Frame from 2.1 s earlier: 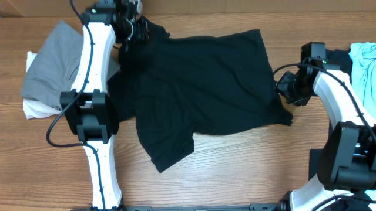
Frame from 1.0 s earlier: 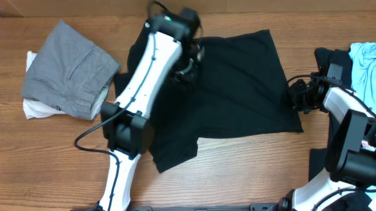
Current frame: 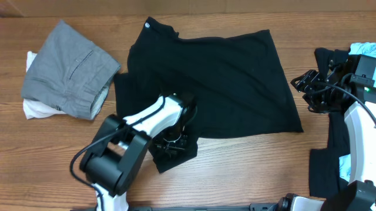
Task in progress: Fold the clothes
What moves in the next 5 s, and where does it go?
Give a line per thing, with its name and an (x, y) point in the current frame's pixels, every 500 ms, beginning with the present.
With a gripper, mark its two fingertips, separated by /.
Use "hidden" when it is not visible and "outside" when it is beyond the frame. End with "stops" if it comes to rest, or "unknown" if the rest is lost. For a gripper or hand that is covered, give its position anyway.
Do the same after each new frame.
black t-shirt: (201, 90) (198, 93) (195, 95) (193, 97) stops
robot's left gripper: (171, 156)/(171, 156) (165, 162)/(165, 162) (144, 165)/(144, 165) (138, 162)/(143, 159) (147, 153)/(158, 148) (153, 149)/(161, 149) (141, 162)/(163, 165) (142, 166)/(160, 169) (142, 171)/(161, 174) (151, 166)/(175, 164) (146, 168)/(168, 166)
robot's right gripper: (291, 83)/(303, 96) (290, 87)/(302, 100) (284, 105)/(297, 119) (276, 134)/(290, 148) (271, 146)/(277, 152) (275, 145)/(275, 145) stops

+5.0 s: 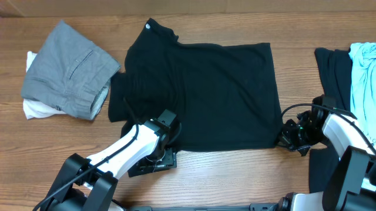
black t-shirt: (193, 97) (191, 100) (188, 106) (184, 104) (182, 96) (186, 91) stops
robot's left gripper: (146, 168)/(168, 166) (156, 165)/(165, 164) (151, 178)/(151, 178) (143, 171)/(145, 171) (146, 154)/(146, 153) (139, 118)/(144, 117) (129, 108)/(146, 107) (117, 126)/(143, 121) (133, 124)/(133, 124) (117, 101)/(117, 101) (106, 113)/(124, 107)
robot's right gripper: (276, 144)/(276, 144) (276, 144)/(276, 144) (276, 143)/(276, 143) (282, 125)/(282, 125) (281, 107)/(281, 107) (275, 97)/(275, 97) (271, 84)/(284, 100) (268, 101)/(285, 119) stops

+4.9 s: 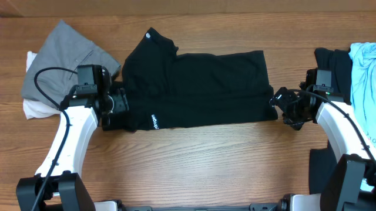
black t-shirt: (188, 90) (188, 90) (189, 91) (195, 92) (197, 93) (197, 93) (197, 93) (195, 96) (194, 100) stops
robot's left gripper: (108, 107)/(125, 101) (106, 123)/(122, 118) (117, 122)/(117, 122) (108, 126)/(121, 120) (120, 118)/(135, 115) (120, 118)/(135, 114) (128, 120)/(132, 119) (118, 129)/(119, 129) (110, 134)/(116, 132) (87, 97)/(113, 87) (133, 43)/(161, 46)
robot's right gripper: (268, 102)/(284, 118) (269, 107)/(281, 119) (275, 122)/(275, 122) (288, 123)/(288, 123) (289, 123)/(289, 123) (289, 123)/(289, 123) (289, 123)/(289, 123) (290, 124)/(290, 124) (290, 132)/(290, 132) (301, 89)/(315, 103) (283, 57)/(299, 67)

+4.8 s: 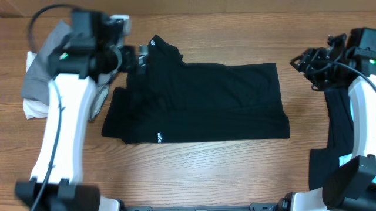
black t-shirt: (194, 101) (194, 101) (194, 101) (194, 102) (195, 103) (196, 104) (196, 106) (197, 109) (197, 112) (196, 116) (196, 118)
robot's left gripper: (117, 56)/(147, 57) (139, 45)/(163, 47) (144, 46)/(161, 49) (152, 55)/(152, 55) (154, 50)/(154, 50) (163, 57)/(163, 57) (161, 62)/(161, 62) (149, 73)/(149, 73) (142, 86)/(142, 86) (144, 103)/(144, 103) (141, 116)/(141, 116)
robot's right gripper: (290, 64)/(304, 74) (280, 63)/(296, 74) (280, 77)/(296, 88) (284, 65)/(302, 75) (280, 54)/(294, 62) (260, 67)/(273, 72) (269, 72)/(269, 72) (279, 66)/(279, 66) (281, 91)/(281, 91) (282, 103)/(282, 103) (283, 110)/(283, 111)

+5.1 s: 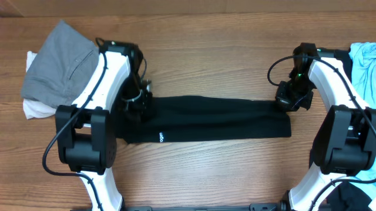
robot's left gripper: (141, 122)/(141, 122) (137, 128)/(145, 128) (139, 99)/(149, 98) (133, 88)/(143, 88) (132, 90)/(142, 89) (131, 90)/(142, 90) (131, 90)/(143, 90) (130, 90)/(144, 90) (129, 89)/(144, 89) (127, 89)/(146, 89) (126, 87)/(148, 88)
robot's right gripper: (283, 111)/(284, 112) (279, 110)/(295, 115) (279, 114)/(279, 114) (290, 120)/(290, 120) (284, 122)/(297, 128) (276, 109)/(288, 115) (277, 115)/(278, 116) (282, 106)/(290, 112) (276, 108)/(277, 108) (271, 111)/(278, 115) (285, 108)/(285, 108)

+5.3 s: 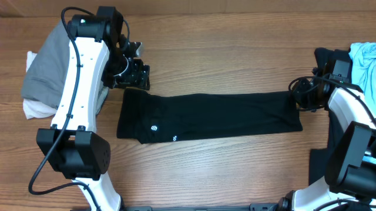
robot's left gripper: (126, 88)/(149, 88) (128, 92)/(156, 92) (130, 109)/(157, 106) (125, 120)/(139, 117) (125, 123)/(125, 123) (123, 122)/(137, 117) (112, 106)/(137, 100) (105, 101)/(133, 97) stops
robot's right gripper: (288, 93)/(292, 96) (289, 108)/(292, 110) (295, 106)/(299, 110) (285, 107)/(292, 114) (284, 106)/(293, 116) (287, 106)/(303, 122) (282, 115)/(289, 121) (293, 109)/(293, 109) (288, 104)/(288, 104) (297, 95)/(319, 111) (296, 105)/(309, 115)

